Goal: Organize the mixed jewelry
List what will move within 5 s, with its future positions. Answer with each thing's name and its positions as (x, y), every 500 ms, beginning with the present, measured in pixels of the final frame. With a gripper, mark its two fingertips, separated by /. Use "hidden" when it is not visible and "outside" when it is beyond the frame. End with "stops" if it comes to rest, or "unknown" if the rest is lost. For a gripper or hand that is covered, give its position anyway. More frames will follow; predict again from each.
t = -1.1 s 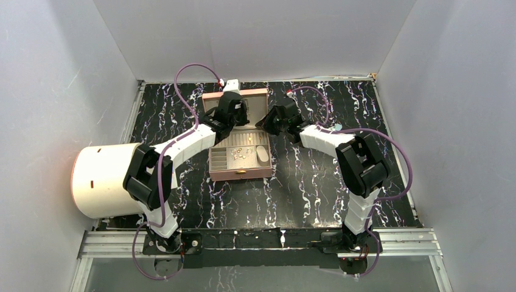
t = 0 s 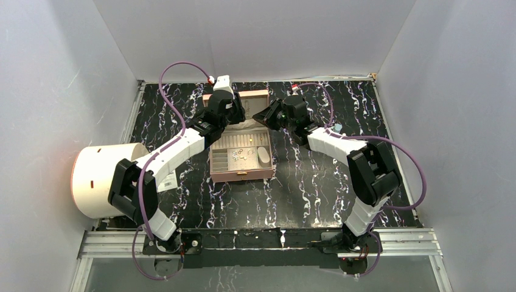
pink jewelry box: (239, 136) (239, 136) (239, 136) (239, 136) (239, 136) (239, 140) (240, 148) stops
robot's left gripper: (236, 111)/(244, 110) (226, 112)/(241, 110) (194, 102)/(213, 92) (199, 106)/(214, 94) (206, 102)/(212, 95) (205, 108)/(210, 103) (204, 128)/(209, 123) (206, 148)/(210, 143) (199, 167)/(205, 161) (202, 161)/(212, 152) (203, 163)/(211, 156)
robot's right gripper: (254, 116)/(255, 117) (258, 115)/(263, 118) (272, 97)/(285, 104) (267, 92)/(278, 99) (264, 94)/(273, 100) (268, 96)/(277, 102) (274, 116)/(284, 123) (277, 128)/(286, 134) (276, 137)/(285, 143) (262, 156)/(272, 159) (263, 158)/(272, 160)

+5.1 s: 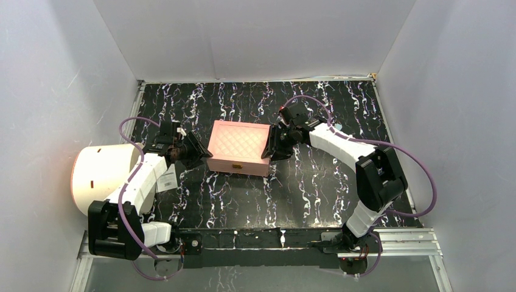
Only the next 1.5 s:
robot's left gripper: (203, 163)/(211, 156) (203, 164)/(211, 157) (180, 126)/(199, 116) (151, 118)/(173, 108)
robot's right gripper: (263, 158)/(271, 160) (263, 158)/(271, 160) (273, 125)/(293, 126) (335, 93)/(363, 98)

